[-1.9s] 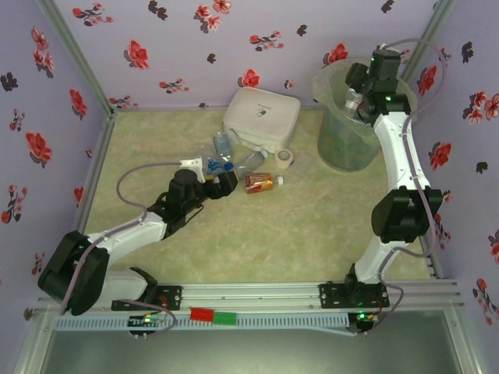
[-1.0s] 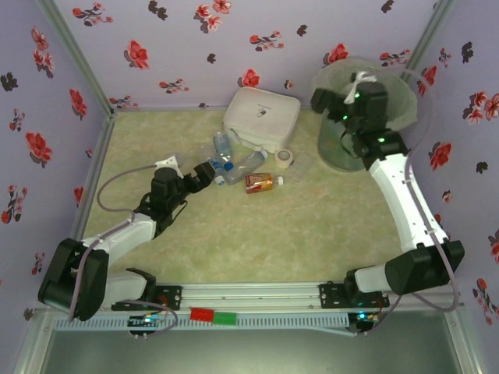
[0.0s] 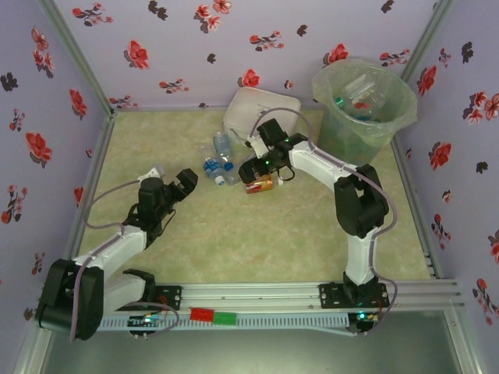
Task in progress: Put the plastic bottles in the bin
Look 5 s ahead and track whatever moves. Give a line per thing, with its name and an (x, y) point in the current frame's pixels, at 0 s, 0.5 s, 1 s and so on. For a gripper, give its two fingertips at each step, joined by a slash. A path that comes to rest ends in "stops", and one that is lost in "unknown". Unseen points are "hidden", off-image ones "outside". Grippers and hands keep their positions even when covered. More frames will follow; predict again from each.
bottle with red and orange label: (262, 183) (260, 188) (259, 192) (271, 174) (292, 140) (313, 107) (330, 96) (344, 100) (351, 102) (348, 102) (344, 102)
robot's left gripper: (177, 187)/(192, 173) (178, 188)/(193, 173) (178, 188)/(193, 173) (178, 188)/(193, 173) (178, 187)/(193, 172) (190, 182)/(207, 171) (206, 180)/(225, 174) (207, 179)/(226, 173) (208, 175)/(228, 170) (218, 165)/(241, 164) (232, 160)/(254, 167)
robot's right gripper: (245, 177)/(265, 166) (248, 194)/(267, 184) (249, 201)/(267, 188) (251, 199)/(266, 186) (252, 194)/(263, 186) (284, 126)/(299, 121) (358, 64)/(377, 66) (356, 77)/(374, 79) (351, 79)/(382, 86) (325, 94)/(356, 100) (296, 157)/(320, 165)

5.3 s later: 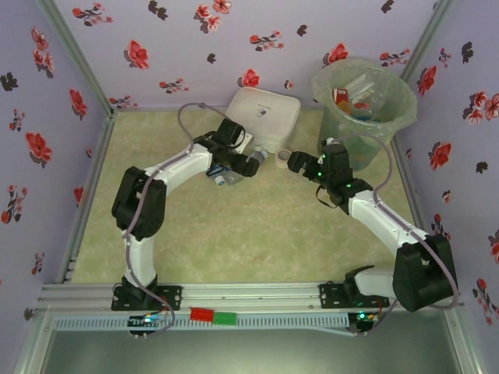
clear unlabeled bottle with white cap: (246, 167) (246, 167) (248, 167) (247, 164) (246, 162) (256, 151) (284, 129) (312, 106) (336, 91) (353, 90) (366, 90)
blue-label bottle with white cap: (211, 164) (211, 166) (205, 169) (202, 168) (199, 167) stops
robot's left gripper: (233, 159)/(253, 168) (231, 168)/(249, 177) (235, 178)/(246, 184) (234, 183)/(244, 188) (241, 176)/(250, 179) (243, 177)/(251, 180) (238, 172)/(255, 179) (215, 166)/(240, 170) (184, 180)/(208, 173) stops
robot's right gripper: (294, 158)/(317, 167) (291, 158)/(312, 168) (290, 157)/(311, 167) (287, 155)/(307, 166) (249, 148)/(264, 155) (243, 149)/(252, 153) (243, 151)/(250, 154) (283, 110)/(292, 114) (359, 71)/(371, 77) (381, 63)/(392, 72) (366, 64)/(381, 78)

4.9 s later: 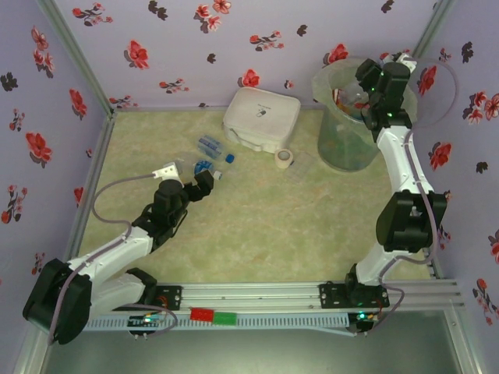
clear unlabeled bottle with white cap: (366, 89) (366, 97) (366, 104) stops
blue-label bottle with white cap: (197, 166) (197, 166) (197, 166) (197, 166) (196, 167) (193, 169) (198, 161) (214, 154) (227, 155) (234, 156) (268, 139)
robot's left gripper: (183, 179)/(206, 171) (183, 179)/(206, 171) (181, 176)/(205, 167) (188, 169)/(210, 155) (193, 181)/(212, 165) (194, 182)/(206, 173) (195, 173)/(208, 166) (215, 164)/(228, 164) (229, 165)/(241, 168) (237, 167)/(248, 172) (223, 160)/(244, 168)
robot's right gripper: (368, 65)/(380, 75) (367, 69)/(389, 88) (382, 63)/(410, 81) (304, 112)/(332, 119) (292, 130)/(320, 134) (291, 137)/(318, 140) (273, 136)/(295, 141) (235, 137)/(250, 138) (227, 141)/(238, 141) (225, 141)/(232, 141) (244, 140)/(253, 141)

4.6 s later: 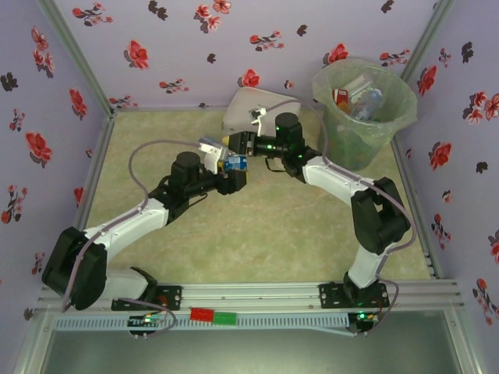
blue-label bottle with white cap: (235, 157) (276, 135) (327, 104) (348, 93) (358, 89) (355, 90) stops
robot's left gripper: (236, 167)/(249, 173) (214, 160)/(237, 165) (175, 175)/(197, 164) (176, 176)/(197, 164) (176, 178)/(198, 166) (178, 177)/(200, 165) (184, 166)/(206, 153) (192, 164)/(211, 148) (207, 159)/(225, 142) (212, 161)/(229, 146) (210, 159)/(223, 149)
robot's right gripper: (225, 141)/(231, 141) (254, 136)/(263, 137) (323, 80)/(337, 84) (375, 56)/(389, 65) (365, 64)/(383, 79) (378, 66)/(405, 83) (349, 93)/(377, 107) (282, 144)/(309, 146) (267, 162)/(293, 162) stops

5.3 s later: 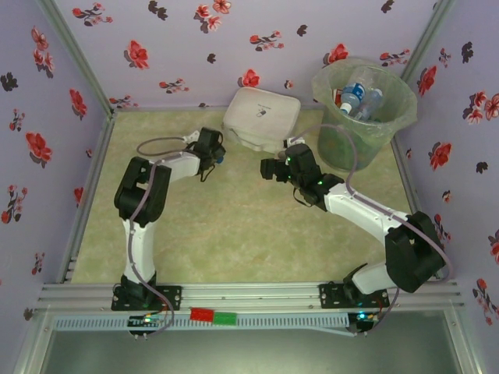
clear bottle with blue cap: (209, 148) (210, 154) (225, 153) (240, 160) (243, 161) (243, 161) (269, 148) (343, 90) (382, 95) (385, 103) (387, 104)
robot's left gripper: (205, 158)/(216, 149) (206, 161)/(217, 155) (226, 163)/(236, 163) (238, 169)/(249, 173) (238, 168)/(250, 173) (234, 165)/(252, 173) (207, 158)/(232, 161) (176, 171)/(200, 162) (179, 174)/(202, 164) (180, 175)/(203, 165) (171, 169)/(195, 158)
robot's right gripper: (267, 163)/(293, 162) (262, 154)/(288, 153) (245, 147)/(265, 147) (237, 146)/(252, 147) (238, 147)/(248, 149) (238, 146)/(246, 148) (269, 130)/(278, 133) (350, 72)/(362, 76) (390, 72)/(405, 76) (381, 82)/(407, 91) (383, 64)/(417, 76)

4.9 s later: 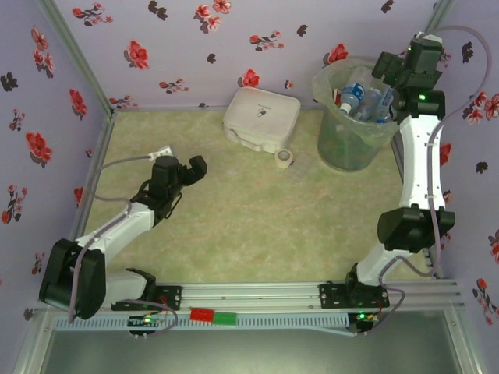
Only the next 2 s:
robot's left gripper: (176, 170)/(199, 160) (146, 170)/(172, 159) (130, 177)/(159, 169) (133, 181)/(161, 178) (133, 180)/(161, 176)
robot's right gripper: (388, 62)/(421, 74) (309, 130)/(340, 129) (312, 180)/(340, 177) (335, 174)/(362, 177) (341, 171)/(368, 178)

